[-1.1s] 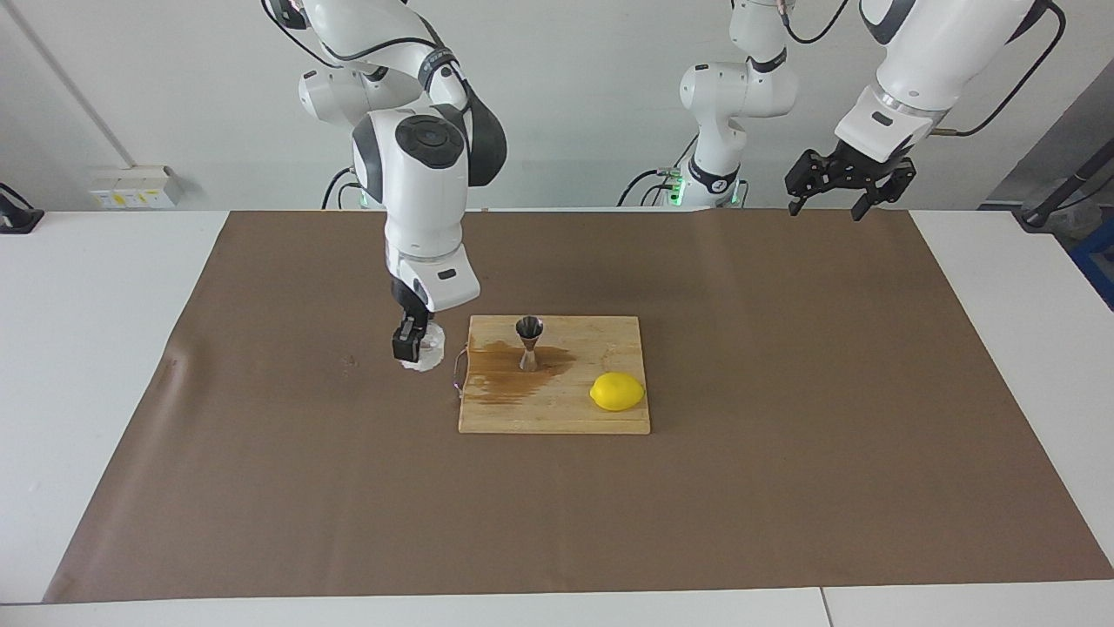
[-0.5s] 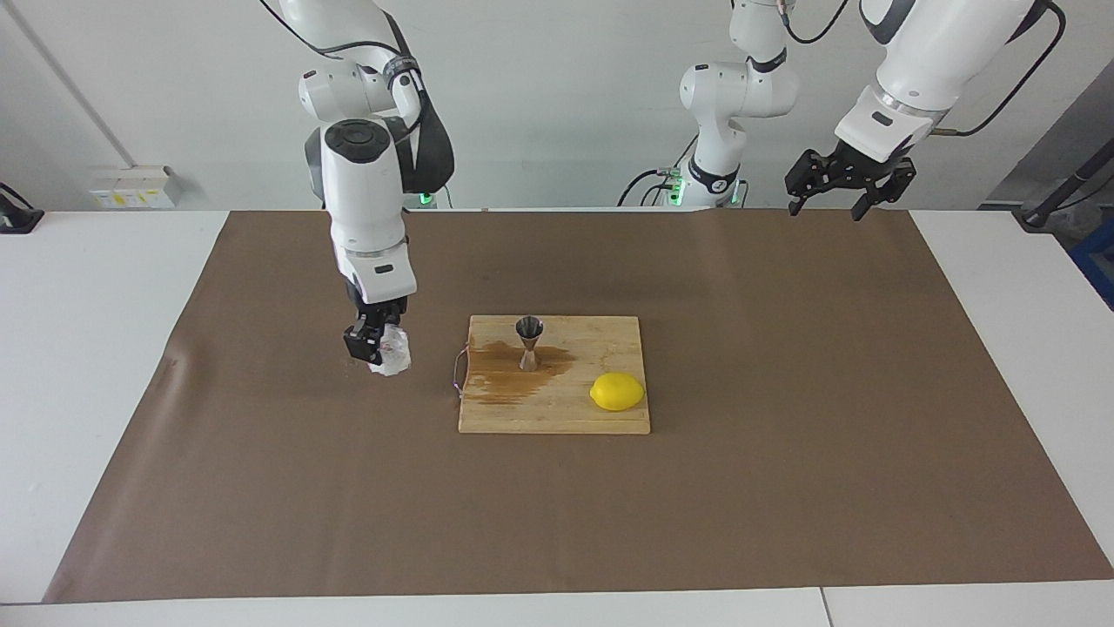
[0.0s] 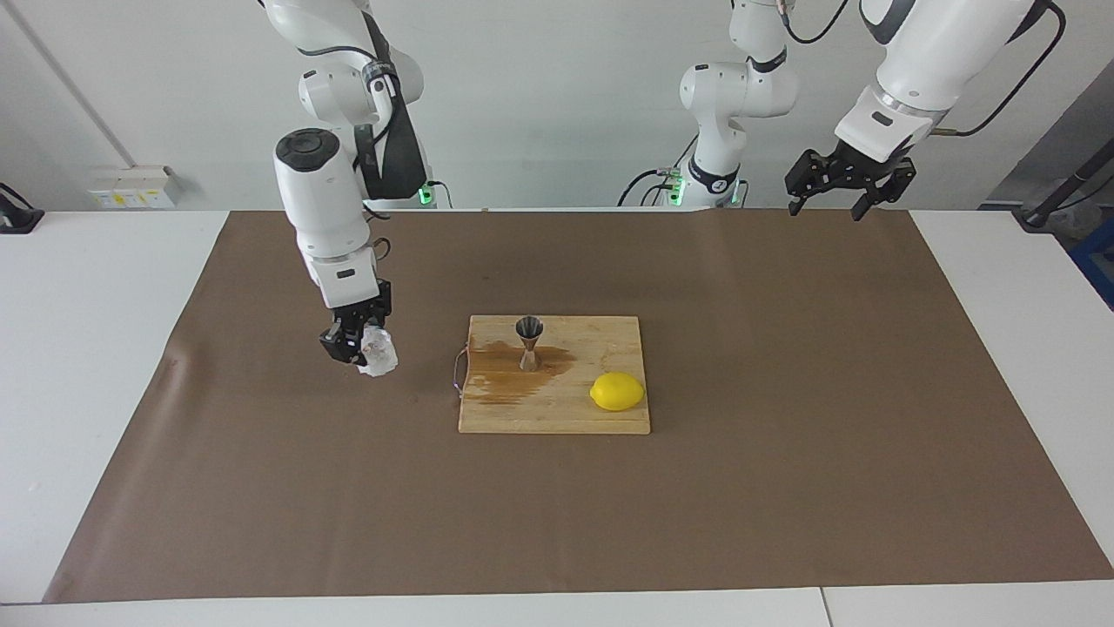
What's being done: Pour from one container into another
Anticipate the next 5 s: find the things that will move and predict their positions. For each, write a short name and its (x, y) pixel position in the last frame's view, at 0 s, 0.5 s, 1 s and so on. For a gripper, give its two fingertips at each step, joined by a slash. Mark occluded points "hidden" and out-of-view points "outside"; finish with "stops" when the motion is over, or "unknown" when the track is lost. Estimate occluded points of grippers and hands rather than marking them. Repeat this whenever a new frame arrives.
small clear glass cup: (376, 352) (343, 360) (334, 364) (329, 372) stops
robot's right gripper: (337, 367)/(355, 346) (330, 371)/(347, 350) (319, 378)/(334, 357) (319, 384)/(334, 363) (313, 389)/(328, 368) (313, 389)/(328, 368) (316, 389)/(333, 367) (310, 393)/(336, 360) (305, 376)/(336, 336) (266, 344)/(307, 302) (234, 295)/(291, 267)

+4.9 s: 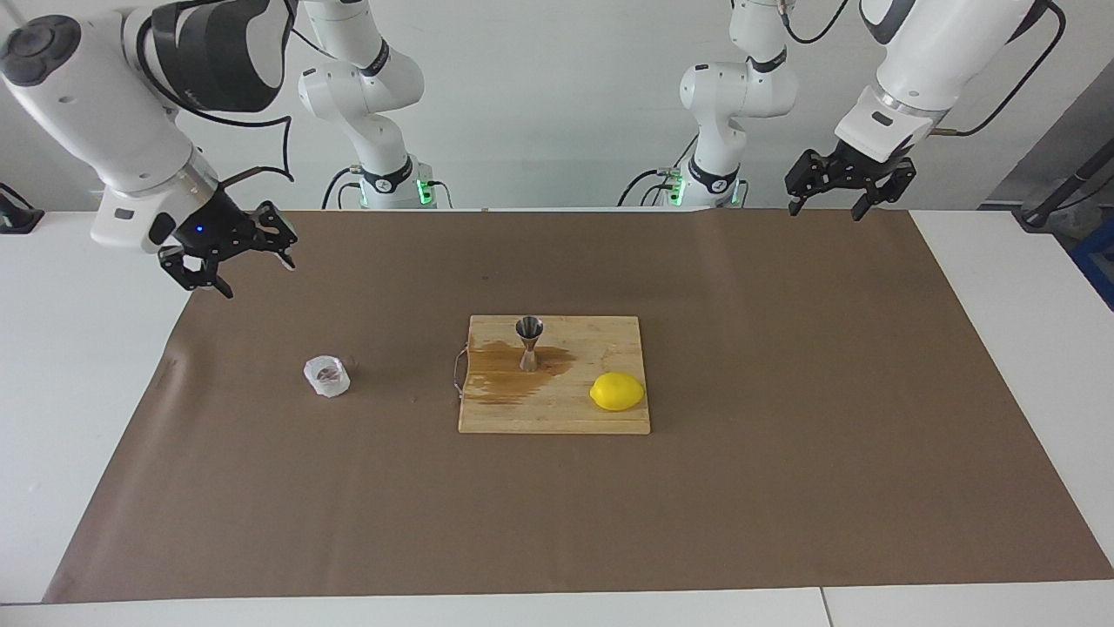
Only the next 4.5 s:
robot's right gripper: (239, 303)/(293, 272) (212, 256)/(272, 240) (186, 189)/(248, 176) (218, 220)/(277, 212) (221, 224)/(281, 216) (225, 242)/(285, 235) (207, 241)/(272, 235) (205, 236)/(268, 237) (200, 232)/(262, 238) (197, 227)/(261, 232)

